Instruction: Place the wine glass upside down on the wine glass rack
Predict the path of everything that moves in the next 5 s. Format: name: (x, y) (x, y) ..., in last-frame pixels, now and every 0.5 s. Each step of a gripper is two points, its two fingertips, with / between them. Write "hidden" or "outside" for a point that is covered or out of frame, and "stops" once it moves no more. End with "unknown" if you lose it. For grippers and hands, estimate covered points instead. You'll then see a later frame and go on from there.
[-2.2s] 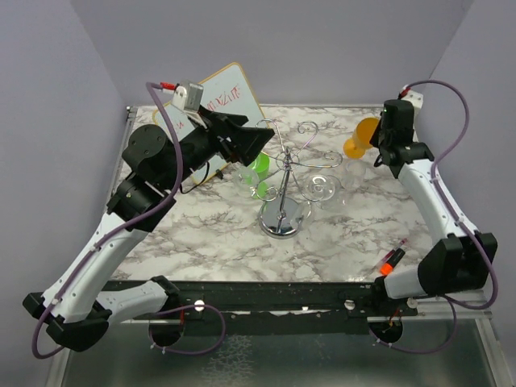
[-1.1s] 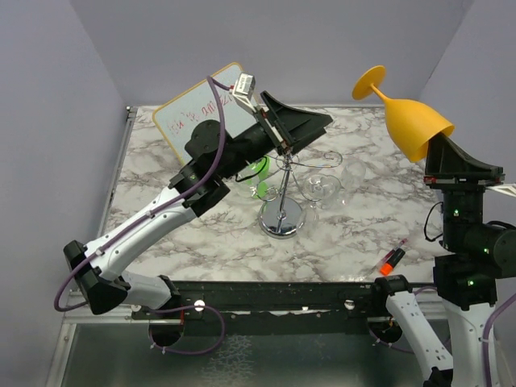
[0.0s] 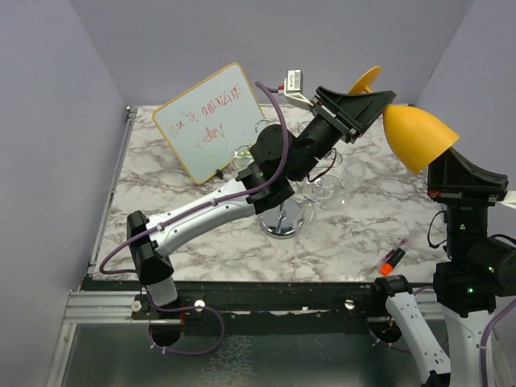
orange wine glass: (411, 128) (396, 112) (372, 89) (373, 98) (377, 113) (375, 119) (382, 114) (384, 100) (339, 99) (302, 114) (289, 128)
robot's left gripper: (387, 95)/(390, 89) (384, 81)/(384, 81) (367, 59)/(367, 60) (378, 85)/(378, 86) (387, 110)/(387, 110) (383, 112)/(384, 114) (356, 95)/(375, 134) (284, 94)/(314, 133) (196, 122)/(232, 138) (168, 155)/(203, 161) (163, 160)/(198, 161)
robot's right gripper: (434, 135)/(434, 135) (422, 137)/(429, 135) (416, 144)/(430, 141) (399, 133)/(411, 120) (387, 112)/(391, 108) (383, 107)/(383, 107) (396, 100)/(396, 100) (394, 86)/(395, 87) (347, 84)/(347, 84) (298, 97)/(298, 97) (286, 111)/(286, 112)

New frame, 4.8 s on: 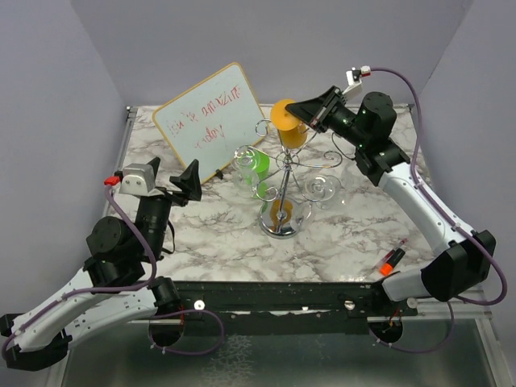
orange wine glass: (289, 124) (289, 134) (299, 148) (313, 142) (319, 135) (309, 135) (307, 139) (306, 144) stops
robot's left gripper: (162, 157)/(198, 160) (166, 164)/(201, 165) (168, 164)/(203, 165) (182, 162)/(216, 168) (189, 160)/(225, 167) (189, 161)/(225, 168) (190, 162)/(226, 168) (189, 146)/(227, 152) (204, 104)/(242, 106) (209, 106)/(240, 109) (226, 143)/(247, 145)
robot's right gripper: (288, 107)/(288, 107) (289, 116)/(289, 116) (295, 124)/(295, 124) (309, 118)/(309, 118) (314, 111)/(314, 111) (307, 106)/(309, 108) (306, 105)/(312, 110) (320, 102)/(328, 107) (335, 113)/(343, 118) (349, 136)/(358, 141) (346, 144)/(356, 149)

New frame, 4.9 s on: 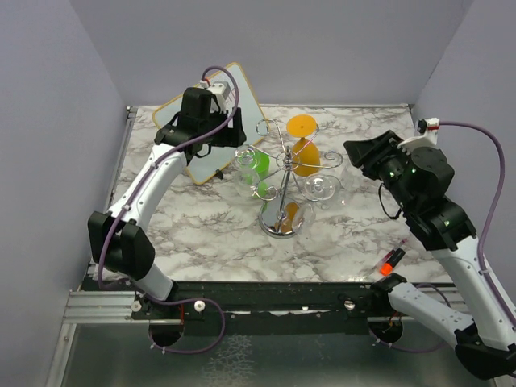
green wine glass: (257, 172) (255, 173) (251, 174) (248, 169) (220, 120) (232, 88) (296, 99) (332, 110) (345, 122) (353, 133) (359, 133)
robot's left gripper: (223, 135)/(245, 137) (232, 163)/(248, 164) (237, 165)/(243, 165) (234, 164)/(234, 164) (204, 120)/(204, 120) (204, 84)/(204, 84) (261, 83)/(261, 83) (306, 103)/(306, 103) (317, 115)/(317, 115) (325, 124)/(325, 124) (312, 126)/(323, 141)
robot's right gripper: (347, 142)/(357, 148) (346, 145)/(355, 151) (347, 145)/(356, 150) (348, 145)/(358, 150) (339, 139)/(352, 144) (328, 131)/(339, 131) (324, 126)/(331, 126) (343, 134)/(341, 132) (366, 123)/(357, 124) (375, 118)/(372, 119) (381, 117)/(380, 117)

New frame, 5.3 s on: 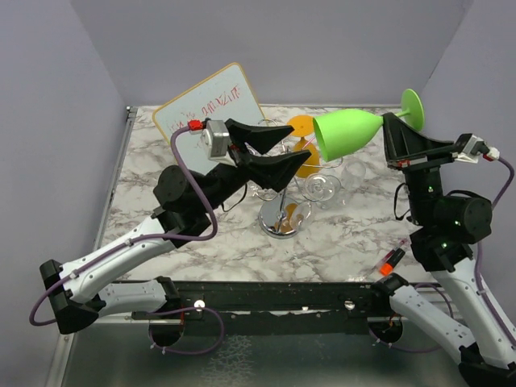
green wine glass: (361, 129) (385, 135) (399, 148) (383, 160) (368, 171) (370, 171) (372, 168) (351, 127) (288, 88) (246, 102) (252, 127)
robot's left gripper: (294, 127)/(310, 149) (280, 117)/(302, 146) (302, 120)/(325, 144) (331, 136)/(350, 154) (348, 144)/(362, 157) (360, 168)/(363, 172) (366, 175)/(366, 175) (357, 148)/(357, 148) (288, 91)/(288, 91) (248, 106)/(248, 106) (255, 127)/(255, 127)
robot's right gripper: (388, 113)/(388, 113) (404, 117)/(404, 117) (415, 137)/(416, 137) (376, 158)/(376, 158) (364, 166)/(365, 166) (363, 169)/(364, 169) (359, 177)/(374, 162) (370, 188)/(397, 166) (383, 189)/(411, 167) stops

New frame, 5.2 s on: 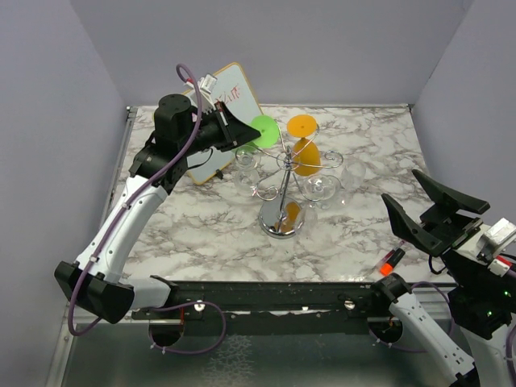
green wine glass: (254, 139) (262, 143) (271, 138) (269, 130) (260, 126) (254, 131) (259, 140) (262, 145) stops
robot's left gripper: (259, 132)/(259, 132) (264, 135)/(264, 135) (271, 131)/(271, 131) (271, 119)/(271, 119) (261, 116)/(261, 116) (253, 119)/(254, 119) (250, 125)/(252, 125) (240, 132)/(244, 130) (214, 133)/(225, 133) (201, 137)/(220, 138) (201, 140)/(223, 142)
robot's right gripper: (386, 191)/(414, 168) (386, 192)/(414, 169) (386, 192)/(414, 169) (386, 192)/(414, 168) (385, 190)/(413, 167) (385, 191)/(412, 167) (385, 191)/(412, 168) (373, 174)/(398, 159) (360, 168)/(378, 170) (360, 160)/(381, 169) (364, 164)/(378, 169)

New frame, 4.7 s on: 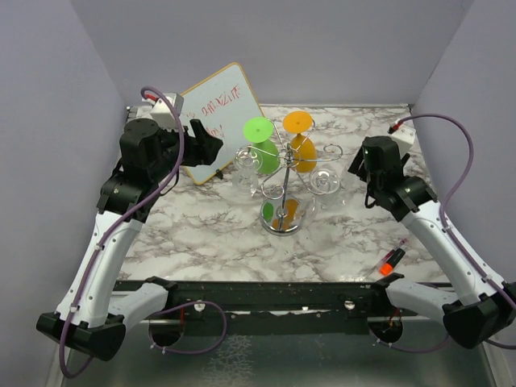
clear wine glass: (350, 177) (350, 177) (350, 179) (359, 173) (388, 151) (409, 141) (398, 145) (385, 149) (378, 150) (373, 146) (373, 133)
robot's left gripper: (201, 139)/(222, 141) (201, 140)/(223, 142) (199, 132)/(223, 137) (211, 127)/(233, 134) (245, 110)/(258, 114) (301, 114)/(314, 114) (335, 98)/(348, 93) (352, 126)/(365, 121) (343, 112)/(350, 108) (339, 110)/(346, 104) (337, 105)/(343, 97)
robot's right gripper: (360, 160)/(381, 169) (365, 169)/(377, 173) (363, 170)/(367, 171) (376, 169)/(377, 169) (417, 155)/(417, 156) (443, 155)/(443, 155) (438, 154)/(439, 154) (411, 149)/(411, 149) (409, 152)/(409, 152) (404, 148)/(405, 147) (402, 136)/(403, 136)

